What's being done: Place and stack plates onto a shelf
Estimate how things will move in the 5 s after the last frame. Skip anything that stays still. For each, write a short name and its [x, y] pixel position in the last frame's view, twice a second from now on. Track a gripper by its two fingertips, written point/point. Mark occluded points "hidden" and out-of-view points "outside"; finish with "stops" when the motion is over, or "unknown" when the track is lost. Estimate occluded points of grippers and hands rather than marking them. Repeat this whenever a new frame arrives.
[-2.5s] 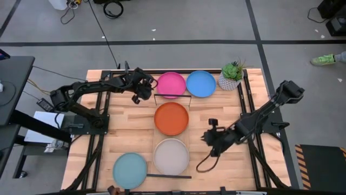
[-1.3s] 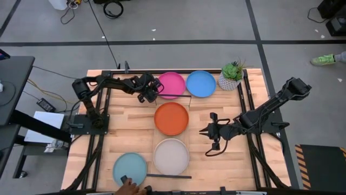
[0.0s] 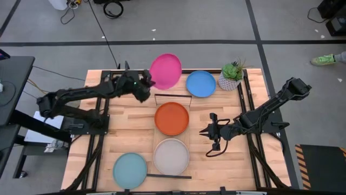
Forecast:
pink plate: [165, 72] [167, 106] [163, 128] [168, 122] [171, 120] stops
robot's left gripper: [155, 83]/[155, 83] [155, 116]/[154, 117] [149, 139]/[149, 139] [157, 133]/[157, 134] [159, 128]/[158, 132] [140, 148]/[138, 154] [127, 171]/[126, 178] [131, 185]/[132, 191] [131, 184]/[132, 190] [131, 185]/[131, 186] [130, 185]/[130, 186]

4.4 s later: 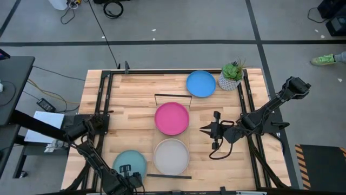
teal plate: [130, 168] [130, 168] [130, 163] [131, 159] [132, 159] [135, 156] [140, 153] [145, 149] [159, 152] [169, 156] [170, 157]
robot's left gripper: [131, 185]/[131, 186] [130, 185]/[130, 186] [130, 181]/[130, 182] [131, 178]/[131, 178] [131, 177]/[131, 178] [131, 174]/[131, 174] [132, 167]/[132, 167] [134, 164]/[134, 165] [149, 168]/[148, 168] [153, 168]/[153, 168] [155, 169]/[154, 170]

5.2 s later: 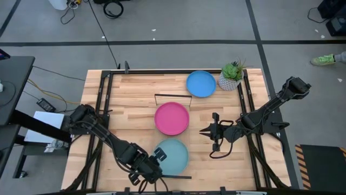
robot's left gripper: [157, 168]/[154, 171] [156, 161]/[154, 164] [152, 158]/[151, 159] [145, 148]/[144, 149] [137, 137]/[137, 138] [132, 129]/[132, 130] [133, 124]/[134, 126] [134, 132]/[134, 134] [132, 136]/[132, 138] [130, 146]/[129, 147] [133, 141]/[132, 143]
robot's right gripper: [200, 133]/[200, 132] [200, 133]/[200, 132] [200, 133]/[200, 132] [199, 133]/[200, 132] [199, 133]/[200, 132] [199, 133]/[200, 132] [197, 119]/[198, 117] [198, 101]/[199, 100] [198, 95]/[199, 94] [195, 93]/[197, 89] [200, 98]/[202, 93]

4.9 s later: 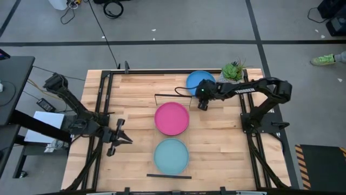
blue plate: [201, 84] [201, 84] [205, 96] [209, 108] [204, 111] [199, 114] [187, 117] [171, 119] [164, 120] [164, 119] [168, 119]
robot's left gripper: [132, 142]/[132, 143] [133, 141]/[133, 143] [133, 141]/[132, 143] [132, 140]/[132, 142] [133, 134]/[133, 136] [134, 132]/[134, 134] stops
robot's right gripper: [199, 98]/[201, 94] [202, 98]/[203, 96] [203, 102]/[203, 102] [207, 121]/[207, 121] [207, 129]/[207, 129] [205, 133]/[205, 133] [194, 135]/[194, 135] [177, 137]/[177, 137] [171, 135]/[171, 135] stops

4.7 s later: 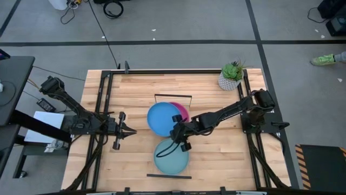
blue plate: [164, 119] [170, 119] stops
robot's left gripper: [137, 131]/[137, 133] [137, 131]/[137, 133] [137, 131]/[137, 132] [137, 125]/[137, 126] [134, 125]/[134, 125] [135, 121]/[135, 121] [132, 118]/[132, 118] stops
robot's right gripper: [172, 138]/[171, 135] [171, 135]/[170, 131] [165, 129]/[164, 125] [161, 125]/[161, 121] [178, 116]/[179, 112] [197, 108]/[198, 104] [210, 97]/[211, 94] [215, 96]/[215, 93] [215, 99]/[215, 97] stops

